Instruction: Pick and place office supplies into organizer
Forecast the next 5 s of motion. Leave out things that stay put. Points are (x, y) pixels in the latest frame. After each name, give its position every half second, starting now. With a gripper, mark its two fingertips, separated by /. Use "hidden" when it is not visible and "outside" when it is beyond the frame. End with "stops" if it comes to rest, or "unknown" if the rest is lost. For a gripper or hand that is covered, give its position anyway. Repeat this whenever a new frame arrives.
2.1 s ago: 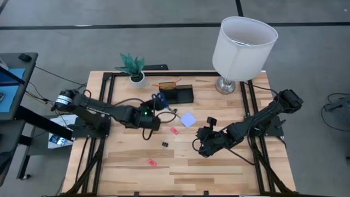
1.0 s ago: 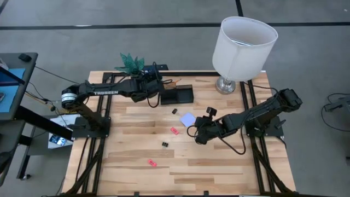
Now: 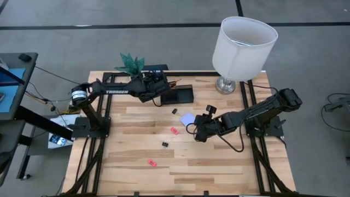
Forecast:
robot's left gripper: (151, 75)/(150, 75) (151, 75)/(150, 75) (152, 76)/(151, 76) (154, 76)/(151, 77) (157, 78)/(153, 79) (159, 82)/(154, 84) (159, 82)/(155, 85) (148, 93)/(149, 99) (142, 108)/(142, 115) (138, 115)/(138, 122) (137, 125)/(135, 132)
robot's right gripper: (196, 121)/(197, 119) (196, 121)/(197, 119) (196, 121)/(197, 119) (196, 121)/(197, 119) (196, 121)/(197, 119) (196, 121)/(197, 119) (196, 121)/(197, 119) (190, 121)/(191, 119) (191, 125)/(192, 123) (186, 131)/(188, 128) (178, 136)/(180, 131)

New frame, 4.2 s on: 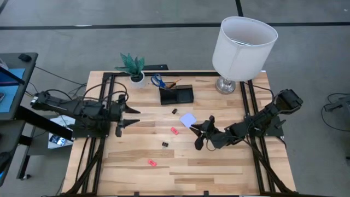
black binder clip: (165, 144) (165, 144) (165, 144) (165, 144) (165, 144) (165, 144) (165, 144) (165, 144) (164, 144) (162, 135) (162, 111)
robot's left gripper: (140, 113)/(140, 120) (137, 118)/(136, 125) (137, 128)/(135, 134) (134, 136)/(131, 142) stops
robot's right gripper: (190, 127)/(191, 126) (181, 133)/(183, 129) (178, 140)/(180, 134) (172, 149)/(173, 144) (164, 149)/(165, 144) (164, 148)/(165, 144) (163, 148)/(164, 143) (163, 147)/(164, 143) (163, 143)/(163, 142) (162, 134)/(162, 134) (162, 110)/(162, 110)

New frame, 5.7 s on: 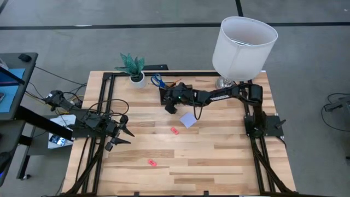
robot's right gripper: (166, 96)/(166, 96) (166, 97)/(167, 95) (172, 111)/(173, 109) (172, 111)/(172, 109) (174, 114)/(174, 111) (174, 114)/(174, 111) (175, 114)/(175, 108) (175, 114)/(175, 109) (175, 116)/(176, 111) stops

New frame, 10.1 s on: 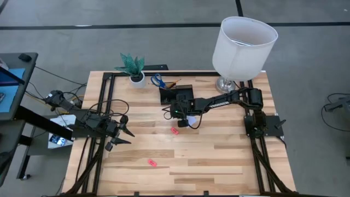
robot's right gripper: (176, 112)/(176, 108) (175, 110)/(175, 110) (175, 110)/(175, 109) (172, 107)/(172, 107) (168, 100)/(168, 100) (171, 95)/(171, 95) (169, 97)/(170, 94) (171, 117)/(173, 114) (172, 131)/(179, 125) (177, 137)/(184, 130) (172, 145)/(177, 138)

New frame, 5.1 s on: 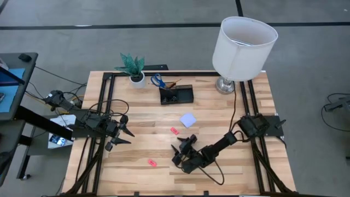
robot's right gripper: (171, 145)/(177, 138) (173, 143)/(179, 137) (174, 141)/(180, 134) (175, 138)/(181, 132) (175, 136)/(181, 130) (175, 135)/(181, 129) (173, 133)/(179, 127) (173, 131)/(178, 126) (173, 131)/(178, 125) (173, 131)/(177, 127) (173, 130)/(176, 127)

